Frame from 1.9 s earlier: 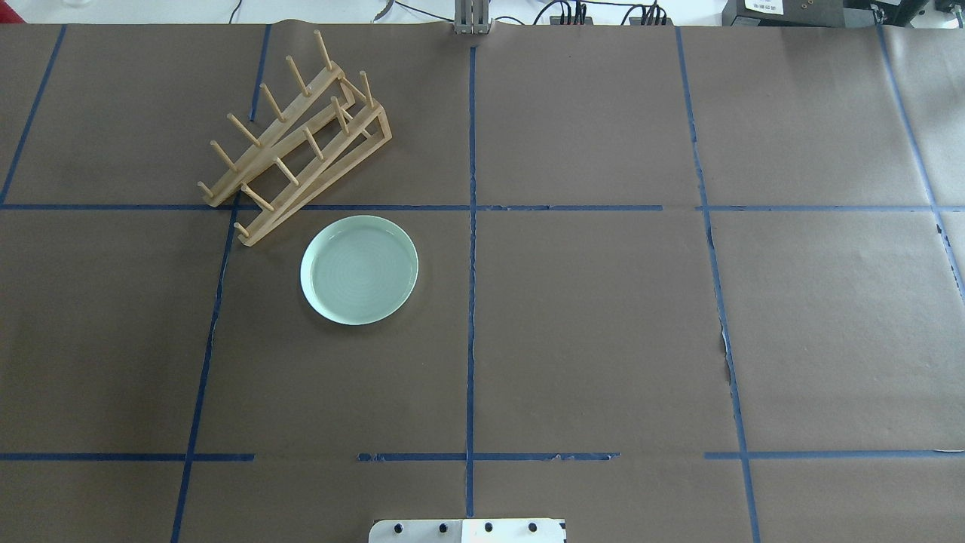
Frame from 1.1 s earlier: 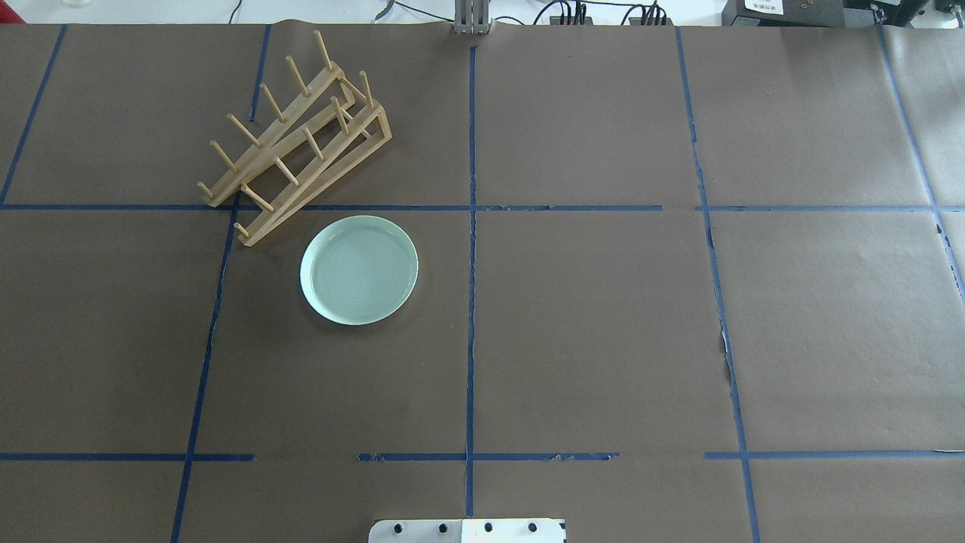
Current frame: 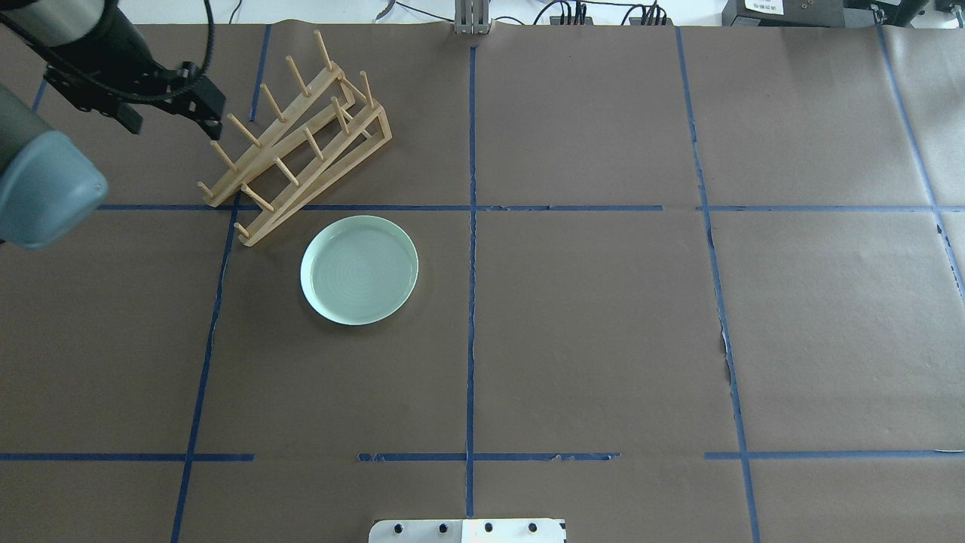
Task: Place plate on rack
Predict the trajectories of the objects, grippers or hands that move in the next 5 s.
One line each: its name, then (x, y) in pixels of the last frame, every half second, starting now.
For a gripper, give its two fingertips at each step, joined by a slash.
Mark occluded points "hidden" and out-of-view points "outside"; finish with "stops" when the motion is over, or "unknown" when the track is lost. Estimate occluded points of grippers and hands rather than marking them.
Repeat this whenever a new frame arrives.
pale green plate: (359, 270) (359, 270) (359, 270) (359, 270) (359, 270) (359, 267) (354, 247) (331, 177) (307, 79) (304, 12) (334, 3)
black robot gripper: (169, 133)/(190, 109) (286, 183)/(306, 156) (363, 228)/(382, 200) (385, 247)/(406, 219) (394, 253)/(413, 228) (398, 245)/(408, 231) (393, 218)/(399, 211) (358, 137)/(365, 131) outside outside outside

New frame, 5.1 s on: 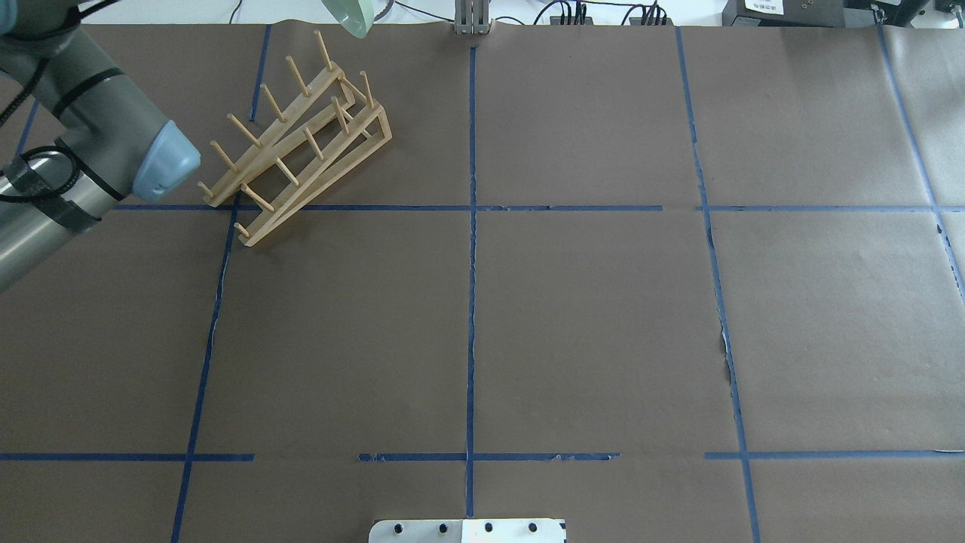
pale green plate: (341, 3) (330, 11) (312, 20) (310, 25) (310, 34) (314, 48) (320, 59) (324, 67) stops
black robot gripper: outside outside outside outside outside (284, 8)/(290, 3) (292, 18)/(298, 9) (298, 26)/(300, 10) (295, 54)/(284, 2) (273, 57)/(296, 8) (222, 21)/(236, 7)

